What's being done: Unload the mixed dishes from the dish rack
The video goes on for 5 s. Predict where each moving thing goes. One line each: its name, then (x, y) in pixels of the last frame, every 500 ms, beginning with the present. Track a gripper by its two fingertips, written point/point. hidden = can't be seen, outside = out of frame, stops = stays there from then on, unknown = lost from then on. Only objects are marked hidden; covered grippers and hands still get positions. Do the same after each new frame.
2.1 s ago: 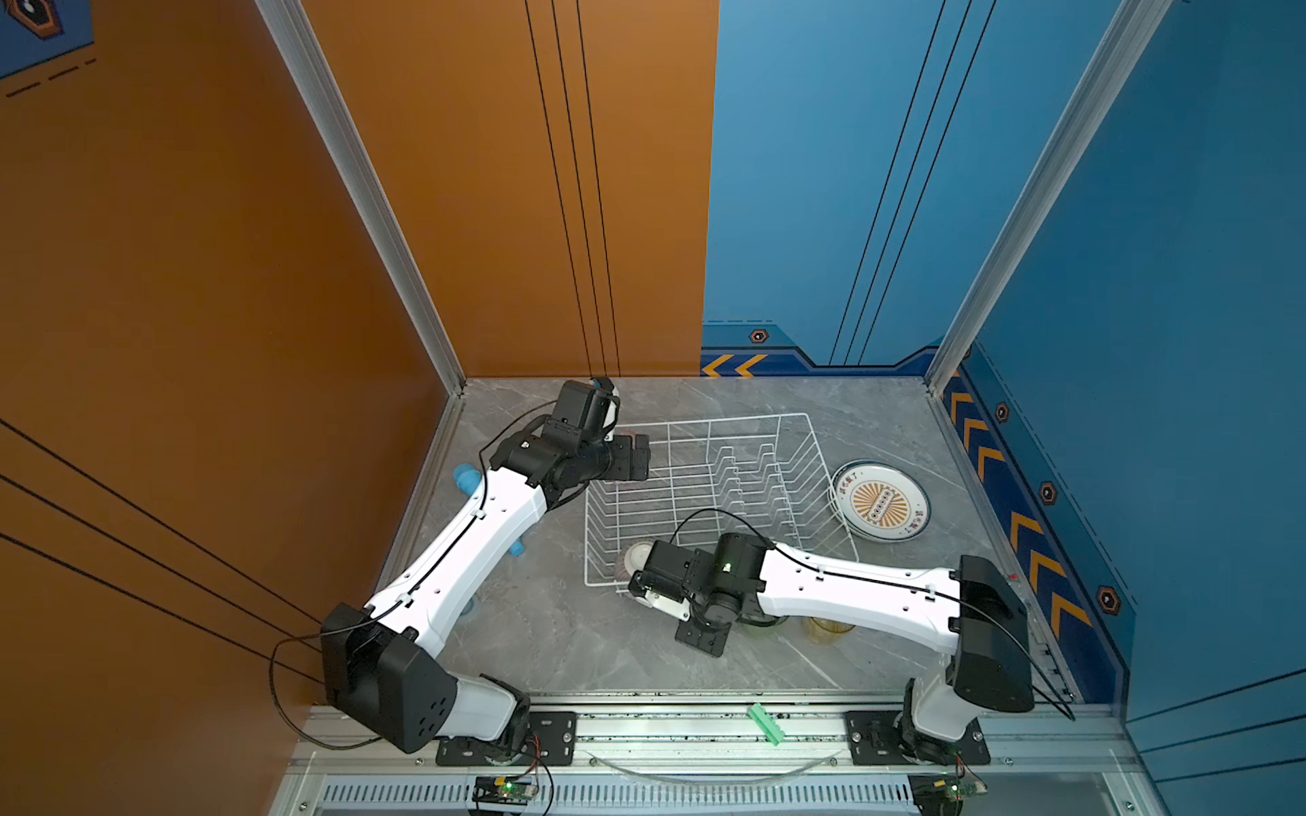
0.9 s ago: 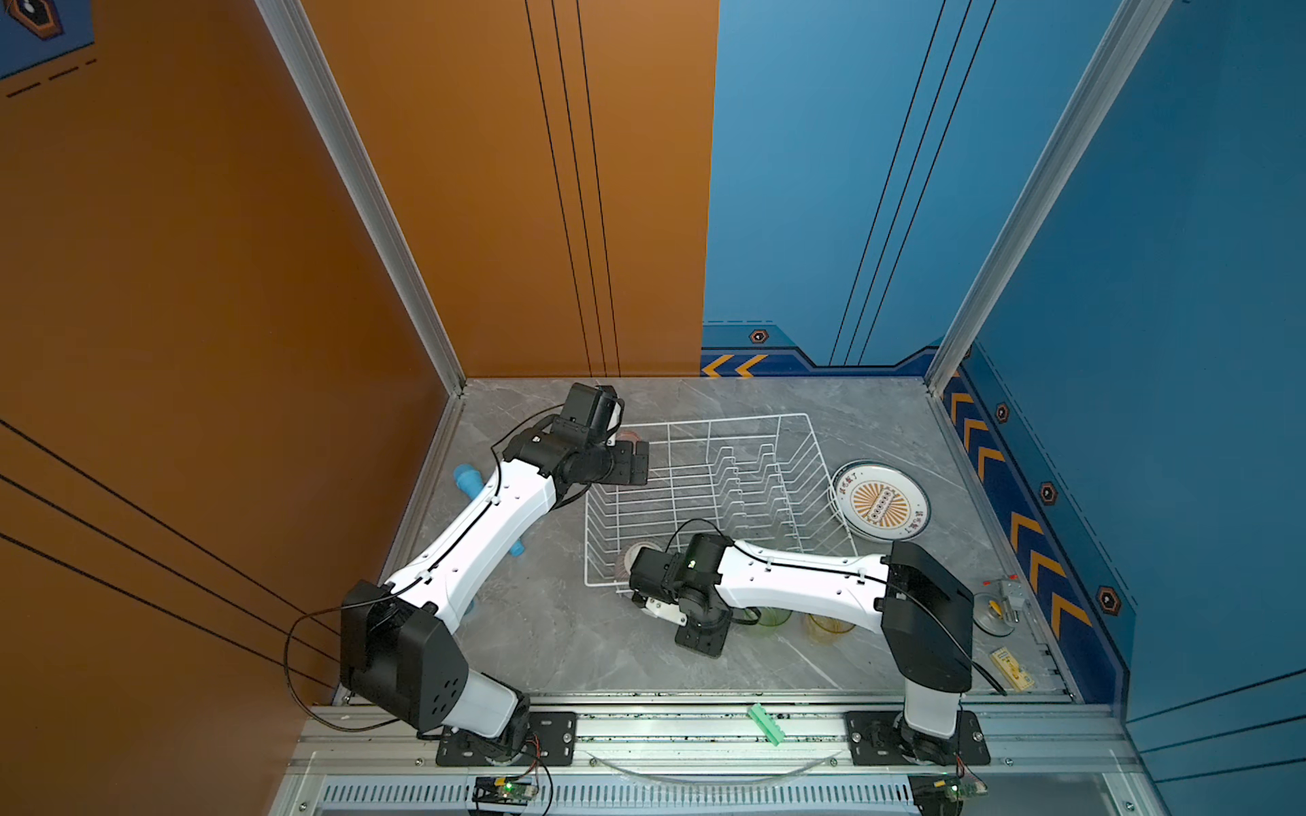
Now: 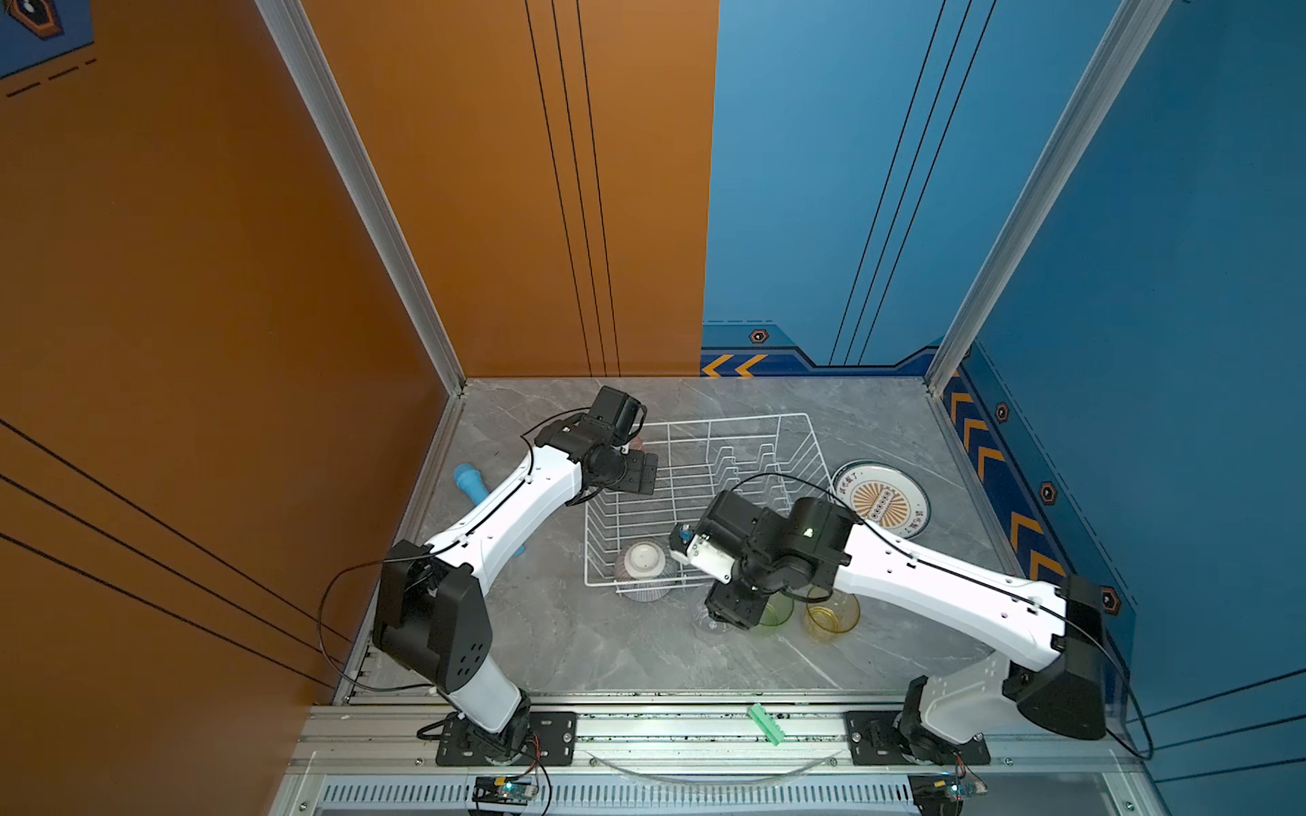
pink translucent cup: hidden hidden hidden hidden hidden (662, 440) (703, 447) (730, 450) (724, 455) (707, 481) (653, 571)
robot's left gripper: (600, 472)/(649, 478) (606, 453)/(653, 460) (604, 450)/(646, 456) (613, 453)/(647, 458) (623, 455)/(657, 458) (648, 432)/(681, 432) (686, 441)/(713, 441) (717, 445)/(739, 443) (725, 442)/(750, 437) (666, 418)/(705, 416) (607, 448)/(657, 445)
robot's right gripper: (715, 613)/(731, 582) (746, 571)/(771, 547) (751, 561)/(776, 540) (753, 557)/(779, 538) (742, 548)/(765, 535) (732, 515)/(744, 514) (736, 471)/(739, 473) (738, 455)/(738, 457) (742, 447)/(742, 447) (719, 478)/(719, 478) (666, 614)/(667, 613)

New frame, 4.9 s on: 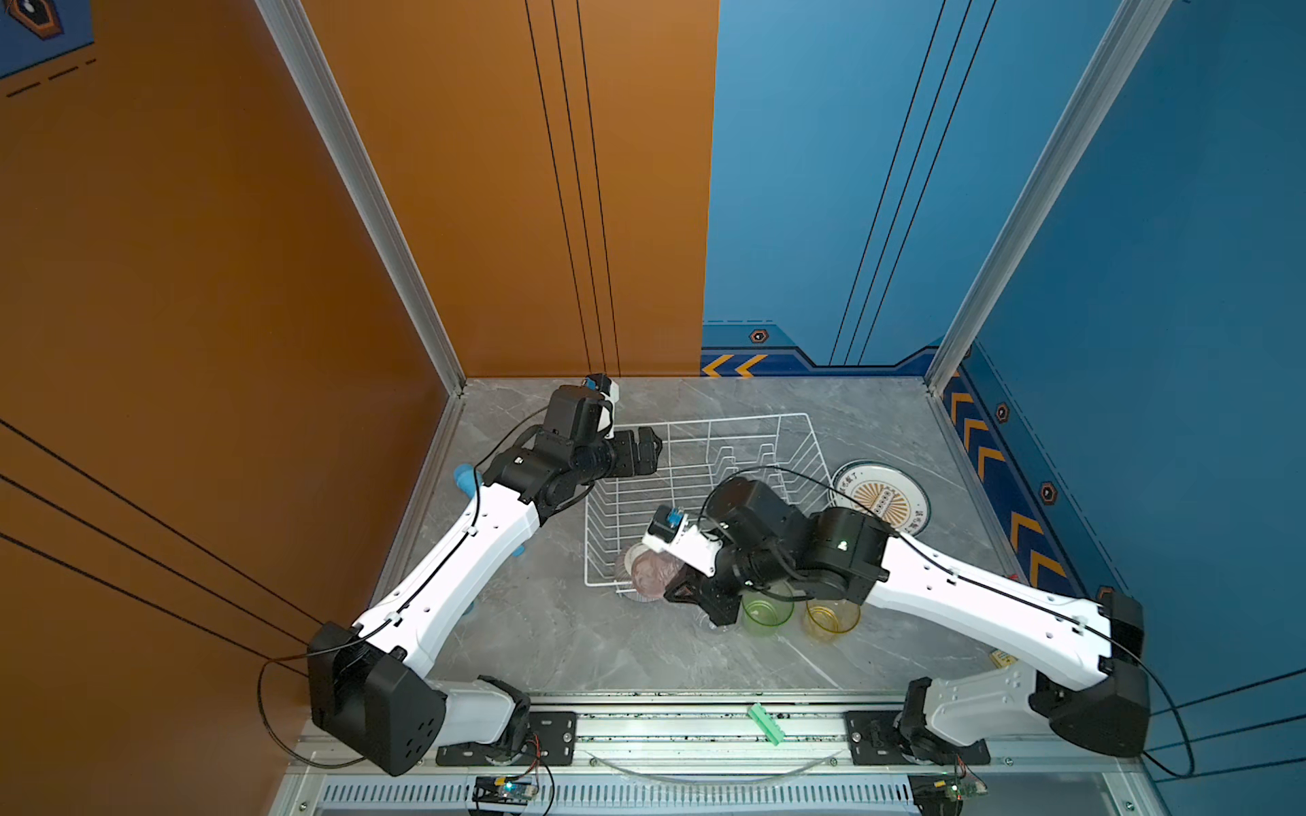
pink translucent cup: (653, 571) hidden hidden hidden hidden (661, 616) stops
robot's left gripper: (612, 448)/(661, 445) (602, 448)/(652, 446) (595, 449)/(645, 447) (590, 454)/(641, 451) (586, 457)/(637, 455) (571, 467)/(618, 466) (566, 494)/(601, 494) (575, 505)/(597, 504) (586, 490)/(602, 489) (590, 465)/(604, 464) (594, 444)/(608, 443)
robot's right gripper: (670, 592)/(670, 591) (659, 653)/(659, 651) (665, 652)/(665, 651) (665, 650)/(665, 645) (664, 654)/(665, 627) (678, 600)/(685, 573) (812, 497)/(826, 494) (819, 498)/(832, 496) (819, 498)/(828, 497) stops

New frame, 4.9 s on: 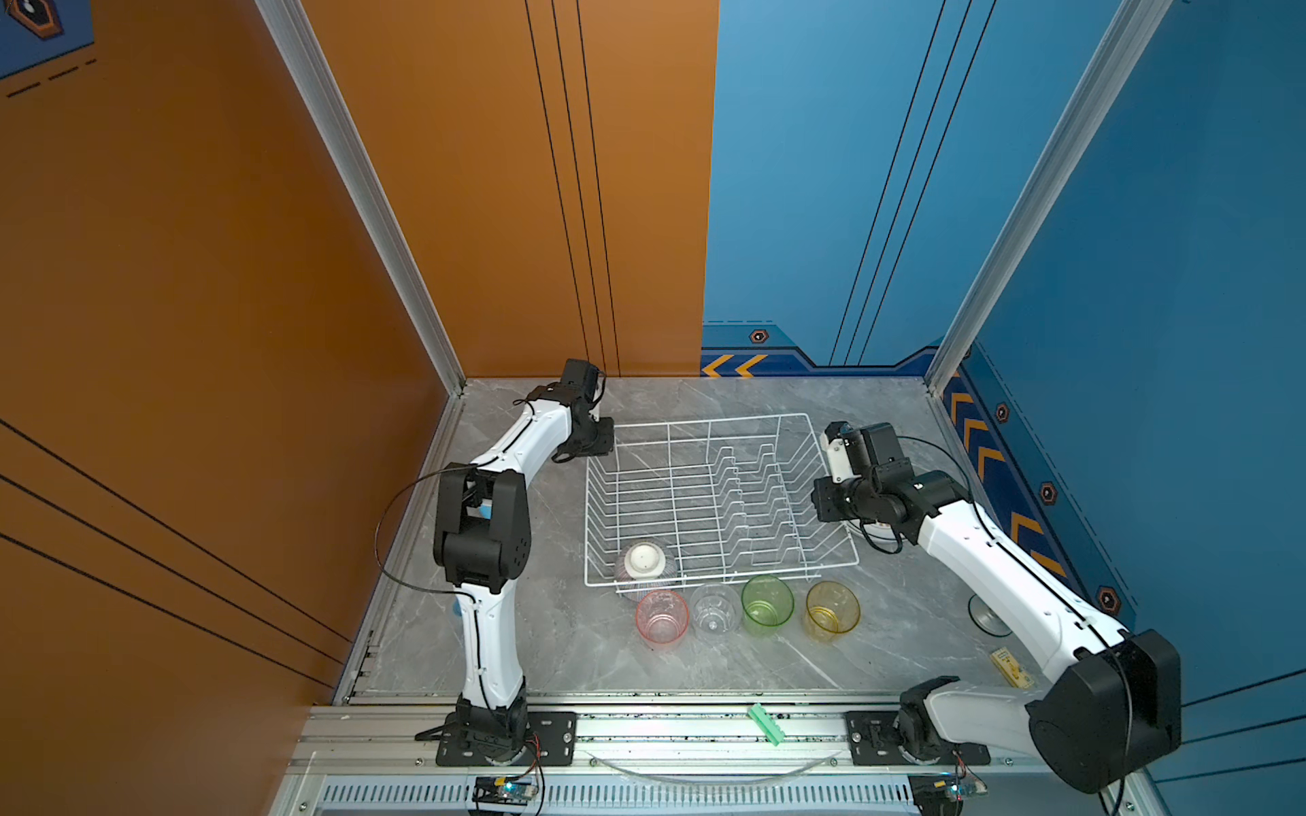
robot's left gripper: (594, 449)/(608, 448) (600, 433)/(613, 432) (597, 426)/(617, 425) (585, 416)/(625, 425) (617, 513)/(657, 531) (627, 541)/(667, 555) (630, 543)/(664, 553) stops
robot's right gripper: (815, 497)/(822, 496) (811, 497)/(819, 496) (808, 496)/(819, 496) (810, 498)/(823, 497) (812, 500)/(825, 500) (815, 506)/(829, 505) (815, 507)/(829, 506) (814, 507)/(829, 506) (814, 507)/(828, 506) (800, 511)/(814, 510) (790, 516)/(803, 515)

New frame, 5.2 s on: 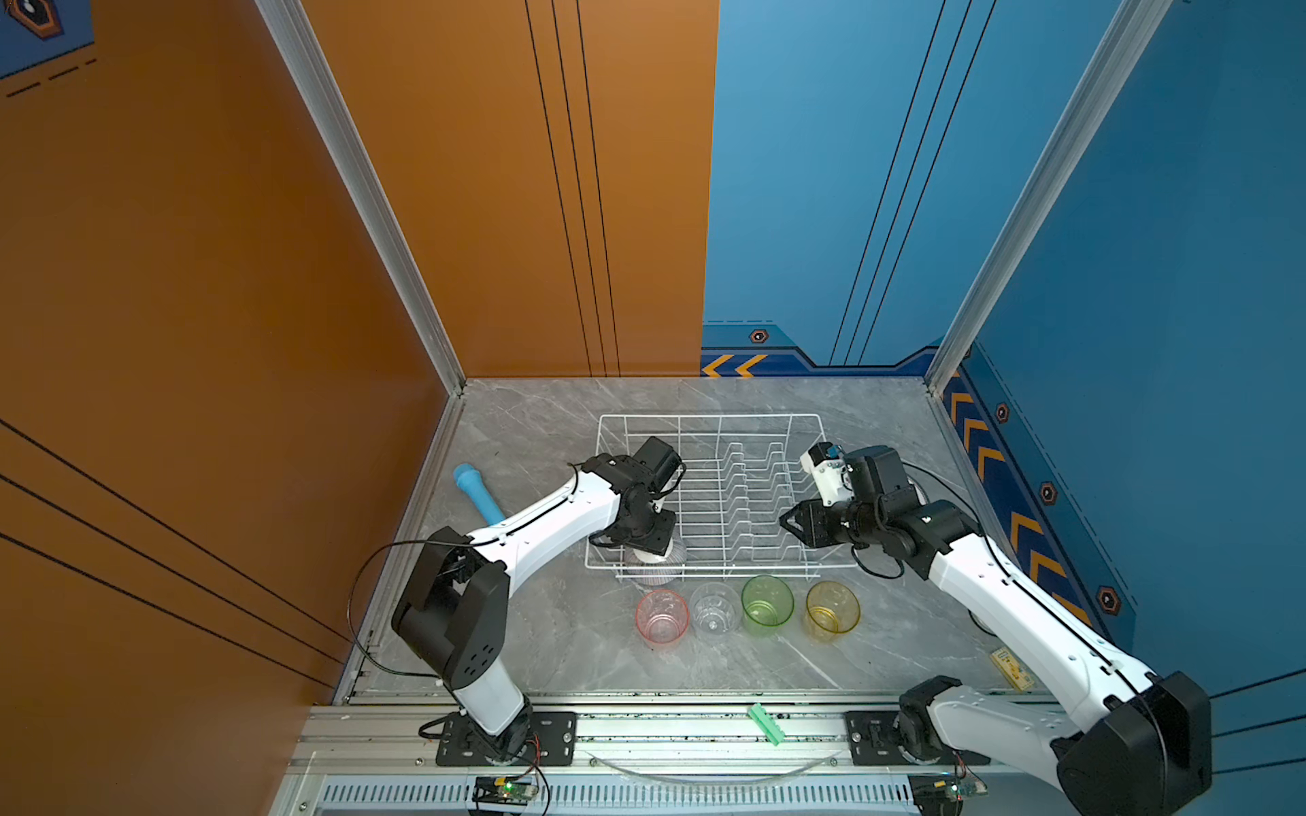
white striped bowl: (651, 547) (661, 535) (680, 520) (704, 503) (711, 494) (711, 493) (713, 490) (718, 484) (722, 478) (708, 491) (657, 539)
robot's left gripper: (640, 540)/(665, 546) (638, 522)/(662, 526) (660, 503)/(682, 505) (684, 489)/(701, 489) (680, 483)/(697, 482) (680, 482)/(697, 481) (685, 481)/(700, 479) (694, 473)/(708, 472) (696, 471)/(710, 469) (665, 460)/(696, 459) (578, 452)/(624, 446)
robot's right gripper: (783, 521)/(795, 519) (761, 527)/(771, 526) (742, 532)/(749, 531) (733, 520)/(737, 519) (743, 524)/(747, 522) (735, 512)/(737, 511) (726, 500)/(727, 499) (719, 487)/(719, 487) (717, 478)/(717, 478) (711, 485)/(711, 486) (649, 597)/(650, 594)

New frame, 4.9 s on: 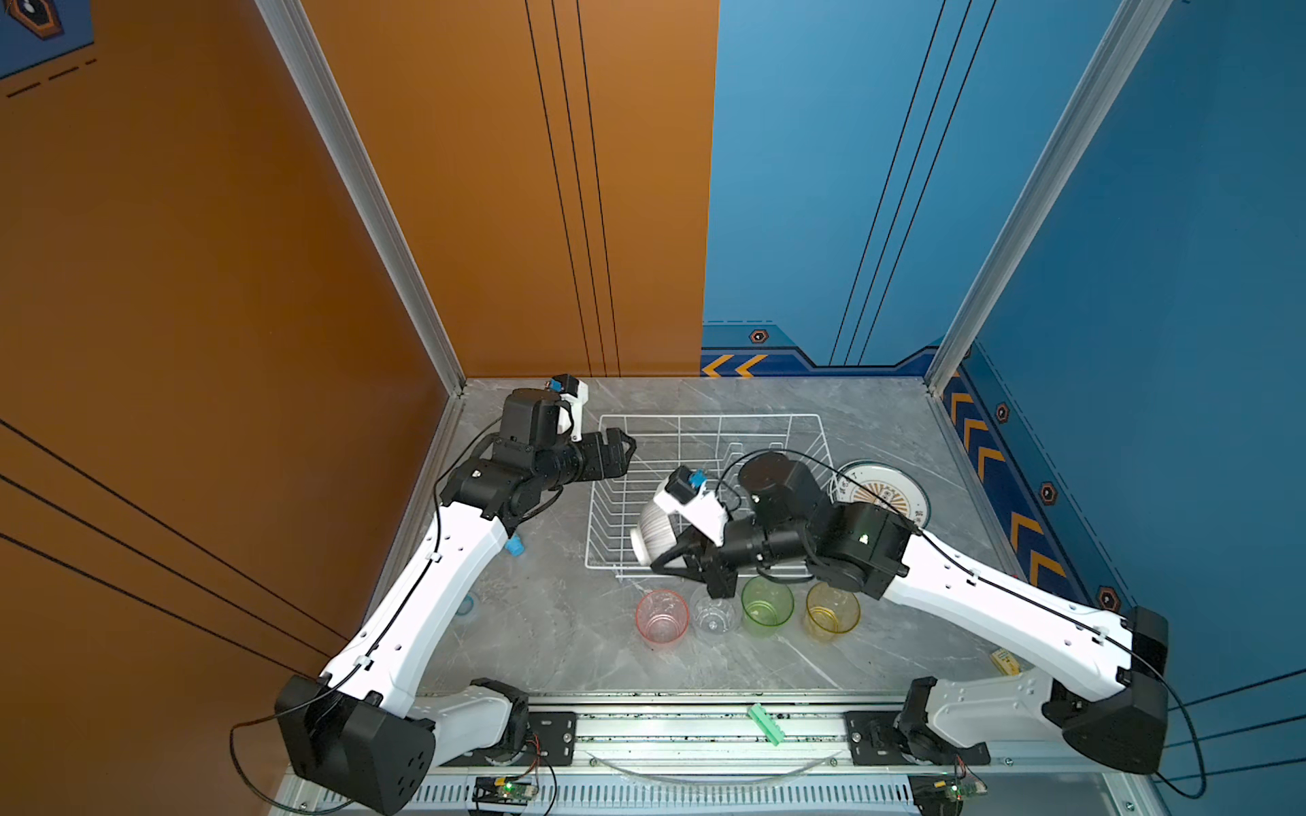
white striped bowl: (657, 539) hidden (588, 618) (596, 616) stops
robot's left gripper: (588, 449)/(634, 445) (563, 449)/(609, 442) (553, 433)/(600, 426) (545, 429)/(593, 422) (547, 429)/(595, 423) (547, 429)/(595, 423) (550, 430)/(598, 424) (552, 444)/(599, 437) (534, 468)/(583, 462) (524, 494)/(573, 495) (522, 497)/(570, 498)
robot's right gripper: (656, 561)/(657, 558) (632, 677)/(632, 673) (598, 665)/(597, 662) (608, 646)/(607, 643) (611, 647)/(611, 644) (615, 651)/(610, 635) (617, 654)/(610, 628) (633, 633)/(632, 597) (805, 482)/(844, 470) (862, 499)/(901, 506) (869, 503)/(910, 513)

